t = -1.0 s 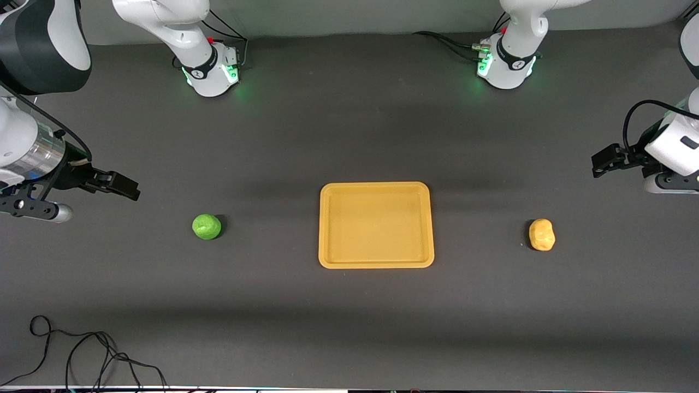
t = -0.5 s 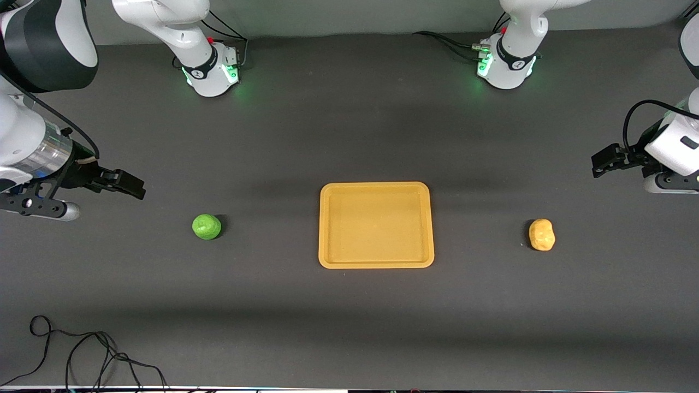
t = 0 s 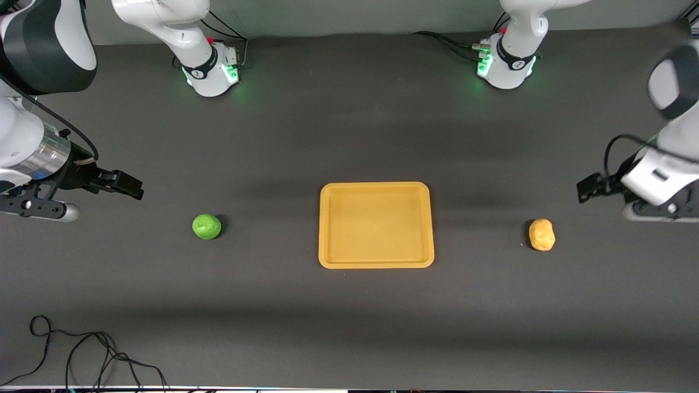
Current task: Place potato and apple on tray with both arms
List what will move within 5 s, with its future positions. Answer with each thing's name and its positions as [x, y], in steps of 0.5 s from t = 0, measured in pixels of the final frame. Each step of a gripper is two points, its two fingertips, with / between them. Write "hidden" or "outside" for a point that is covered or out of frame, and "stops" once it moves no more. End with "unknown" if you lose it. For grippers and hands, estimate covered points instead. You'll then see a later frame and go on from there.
green apple: [206, 227] [206, 227] [206, 227] [207, 227] [207, 227] [207, 227] [204, 222] [220, 220] [268, 225] [316, 230] [355, 226]
yellow potato: [542, 235] [542, 235] [542, 235] [537, 233] [514, 223] [490, 214] hidden hidden hidden hidden [414, 225]
robot's left gripper: [580, 202]/[622, 202] [546, 227]/[580, 229] [529, 233]/[560, 235] [529, 234]/[555, 235] [531, 235]/[549, 235] [488, 214]/[509, 212] [421, 210]/[440, 207] [405, 222]/[423, 219] [404, 223]/[423, 219] [402, 226]/[431, 221] [481, 227]/[517, 225]
robot's right gripper: [102, 190]/[141, 196] [105, 203]/[143, 203] [146, 227]/[177, 226] [181, 225]/[208, 226] [192, 229]/[218, 232] [192, 233]/[218, 235] [196, 232]/[215, 234] [194, 225]/[215, 228] [249, 228]/[270, 235] [311, 240]/[329, 251] [340, 226]/[356, 237]

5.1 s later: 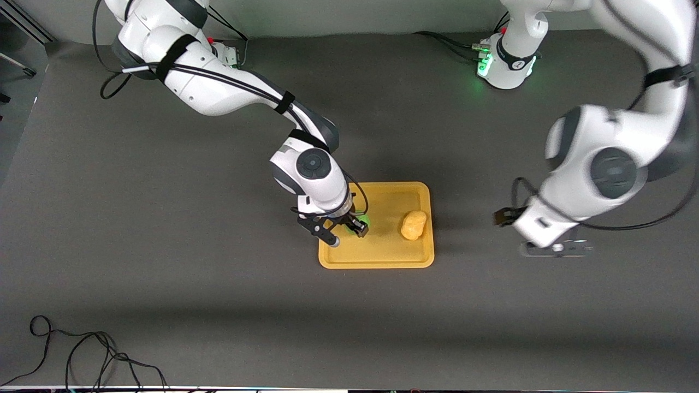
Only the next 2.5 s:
robot's left gripper: [500, 224]/[538, 223] [586, 196]/[631, 195] [595, 185]/[640, 183] stops
robot's right gripper: [342, 224]/[359, 235] [345, 225]/[365, 239] [310, 224]/[338, 239] [220, 221]/[253, 229] [90, 194]/[126, 204] [64, 177]/[102, 186]

